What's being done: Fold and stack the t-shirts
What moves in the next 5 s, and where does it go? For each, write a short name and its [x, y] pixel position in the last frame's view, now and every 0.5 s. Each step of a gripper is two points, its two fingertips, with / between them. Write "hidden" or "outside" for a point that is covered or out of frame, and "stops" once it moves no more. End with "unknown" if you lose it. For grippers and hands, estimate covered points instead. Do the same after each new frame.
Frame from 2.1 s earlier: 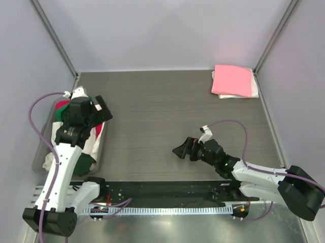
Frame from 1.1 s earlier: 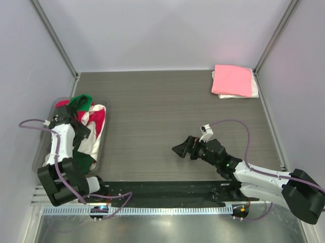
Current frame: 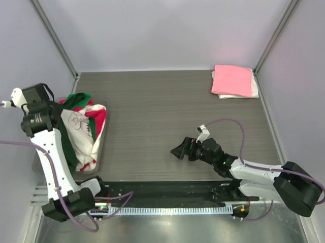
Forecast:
cream and green Charlie Brown t-shirt: [74, 136] [116, 101] [164, 119] [164, 119] [164, 119] [165, 119] [167, 119] [171, 120] [179, 121] stops
bright green t-shirt: [77, 116] [76, 127] stops
robot's left gripper: [57, 110]/[57, 109] [146, 42]/[146, 42] [198, 126]/[211, 125] [118, 107]/[130, 100] [102, 132]/[115, 126] [98, 138]/[111, 132] [104, 141]/[116, 136] [113, 146]/[122, 141] [118, 154]/[125, 149] [125, 148]/[130, 144] [129, 143]/[134, 140]
robot's right gripper: [171, 151]/[183, 151] [192, 134]/[202, 136] [242, 119]/[252, 126] [178, 145]/[194, 149] [137, 150]/[153, 149] [147, 150]/[148, 150] [197, 153]/[197, 153] [232, 142]/[232, 142] [246, 140]/[246, 140] [241, 141]/[241, 141] [237, 141]/[237, 141]

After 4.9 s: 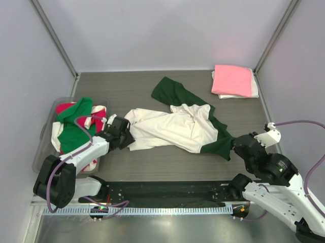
robot's left gripper: [128, 144]/[133, 140] [130, 144]/[134, 142] [133, 139]/[133, 139] [132, 138]/[134, 137] [127, 145]/[130, 143] [126, 143]/[129, 142] [128, 140]/[131, 139] [130, 142]/[134, 141] [134, 144]/[137, 143] [136, 144]/[136, 144] [128, 130]/[128, 130]
robot's right gripper: [237, 141]/[237, 141] [236, 141]/[236, 141] [235, 141]/[235, 141] [235, 141]/[235, 141] [234, 141]/[235, 141] [234, 141]/[234, 142] [232, 141]/[233, 141] [232, 141]/[232, 141] [232, 141]/[232, 141] [232, 141]/[232, 141] [237, 130]/[237, 130]

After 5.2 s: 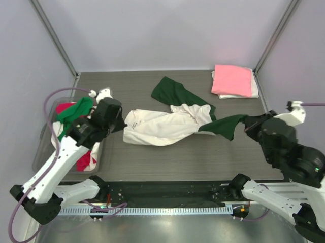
cream and green Charlie Brown t-shirt: [178, 117] [221, 133] [216, 140] [218, 140] [217, 140] [212, 136] [202, 128] stops
robot's left gripper: [123, 121]/[123, 121] [108, 107]/[115, 105] [170, 157]/[179, 159] [169, 152]/[179, 155] [176, 151]/[179, 152] [158, 109]/[158, 109] [137, 123]/[148, 125] [145, 138]/[154, 138] [152, 140]/[158, 139] [154, 138]/[159, 138] [155, 138]/[160, 138]
robot's right gripper: [247, 117]/[247, 117] [287, 101]/[287, 102] [253, 117]/[253, 117] [272, 118]/[272, 118] [265, 122]/[265, 122] [271, 121]/[271, 122] [252, 121]/[252, 121] [242, 122]/[242, 122] [240, 124]/[240, 124] [238, 126]/[238, 126] [237, 127]/[237, 127]

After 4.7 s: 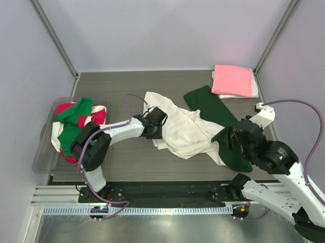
cream and green Charlie Brown t-shirt: [201, 128] [201, 128] [201, 128] [199, 126] [192, 117] [181, 136] [182, 142] [172, 139] [169, 138] stops
robot's left gripper: [155, 138]/[160, 137] [157, 138]/[160, 138] [157, 138]/[157, 138] [153, 130]/[153, 130] [117, 92]/[117, 92] [61, 98]/[61, 98] [90, 66]/[90, 66] [121, 96]/[125, 95] [111, 105]/[122, 102] [106, 124]/[118, 121] [100, 127]/[111, 125]
robot's right gripper: [237, 126]/[237, 126] [237, 127]/[237, 127] [237, 127]/[237, 127] [240, 123]/[240, 123] [293, 95]/[293, 96] outside [323, 31]/[323, 31] [188, 82]/[202, 78] [196, 81]/[213, 82] [193, 97]/[203, 100] [189, 89]/[197, 92]

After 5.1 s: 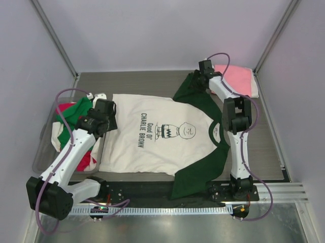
cream and green Charlie Brown t-shirt: [169, 138] [169, 138] [169, 137] [169, 137] [169, 137] [169, 133] [169, 128] stops
robot's left gripper: [100, 127]/[111, 125] [100, 127]/[111, 125] [99, 127]/[110, 125] [99, 127]/[110, 125] [106, 124]/[117, 121] [126, 115]/[135, 113] [128, 103]/[137, 99] [118, 107]/[129, 102] [113, 150]/[123, 144] [109, 142]/[116, 136] [113, 149]/[121, 144]
robot's right gripper: [189, 88]/[196, 91] [190, 90]/[192, 91] [171, 77]/[174, 80] [170, 84]/[181, 91] [189, 91]/[203, 97] [194, 97]/[209, 100] [195, 82]/[208, 86] [187, 71]/[205, 75] [202, 139]/[219, 146] [204, 143]/[220, 152] [206, 131]/[222, 140]

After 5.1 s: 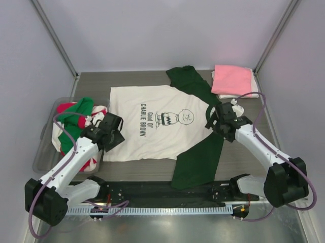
cream and green Charlie Brown t-shirt: [169, 126] [170, 126] [172, 124] [173, 123] [173, 123] [173, 123] [173, 123] [173, 123] [172, 121] [171, 115] [172, 109]
clear plastic bin: [71, 136] [71, 136] [71, 136] [71, 136] [71, 135] [73, 133] [75, 131] stops
robot's left gripper: [112, 146]/[120, 141] [110, 152]/[118, 146] [110, 152]/[118, 147] [111, 153]/[119, 148] [115, 167]/[123, 162] [120, 160]/[120, 160] [119, 153]/[119, 153] [119, 153]/[119, 153] [116, 152]/[116, 152] [115, 142]/[115, 142] [111, 132]/[111, 132]
robot's right gripper: [210, 128]/[225, 137] [216, 136]/[221, 139] [224, 127]/[224, 127] [220, 118]/[232, 126] [225, 141]/[237, 153] [222, 150]/[234, 163] [217, 157]/[226, 166] [220, 158]/[221, 158] [221, 156]/[222, 157] [215, 121]/[215, 122] [207, 100]/[207, 100]

